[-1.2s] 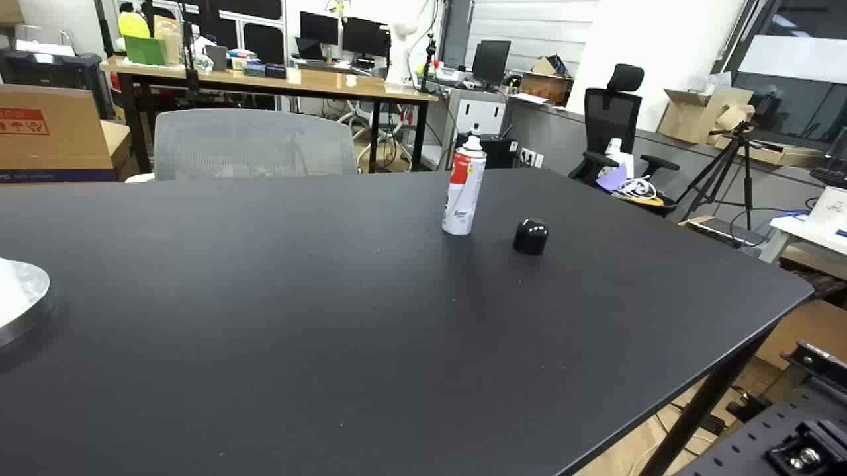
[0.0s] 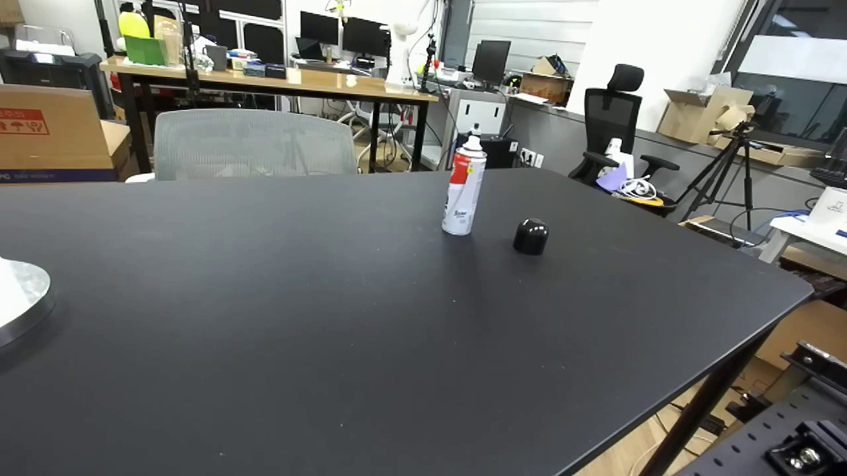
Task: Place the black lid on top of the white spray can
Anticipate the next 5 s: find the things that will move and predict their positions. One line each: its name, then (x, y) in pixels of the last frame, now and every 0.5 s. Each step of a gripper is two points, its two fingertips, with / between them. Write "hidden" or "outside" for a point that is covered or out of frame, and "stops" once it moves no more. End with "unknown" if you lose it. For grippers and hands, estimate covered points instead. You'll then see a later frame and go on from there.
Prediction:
gripper: outside (621, 64)/(595, 63) (635, 94)/(609, 92) (626, 126)/(589, 130) (591, 159)/(551, 170) (582, 173)/(544, 185) (564, 205)/(530, 217) (560, 211)/(528, 222) (547, 212)/(517, 224) (543, 222)/(515, 234) (545, 230)/(523, 239)

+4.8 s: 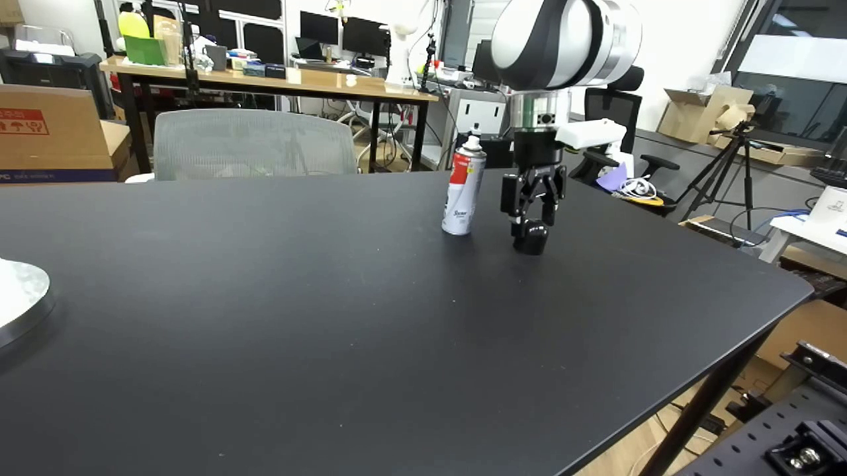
black lid: (531, 237) (530, 221) (529, 204) (523, 171) (516, 136) (509, 100) (488, 112) (480, 124) (479, 133) (476, 136) (473, 138)
gripper: (546, 225)/(519, 237) (542, 232)/(525, 239) (539, 206)/(523, 213) (546, 146)/(530, 153) (536, 91)/(520, 96) (519, 92)/(504, 97) (497, 109)/(484, 114) (487, 122)/(474, 126) (487, 130)/(474, 134) (484, 133)/(471, 137) (482, 133)/(467, 137)

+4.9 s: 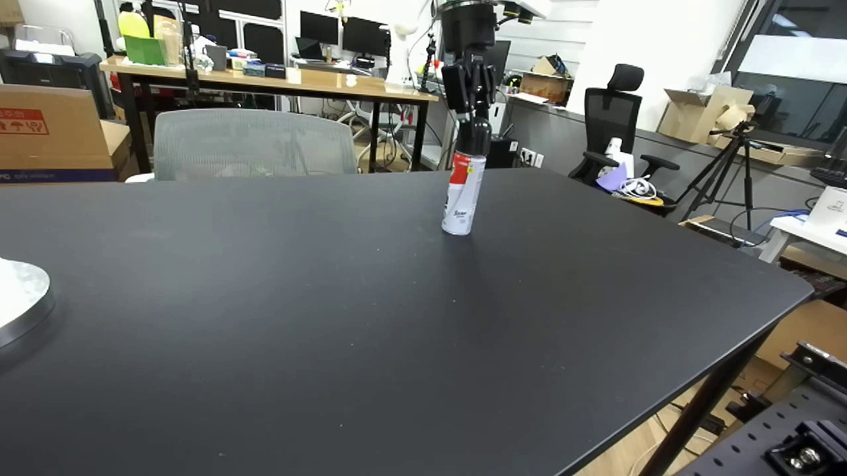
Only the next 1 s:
gripper: (481, 134)/(468, 138) (483, 122)/(462, 129) (487, 106)/(466, 110)

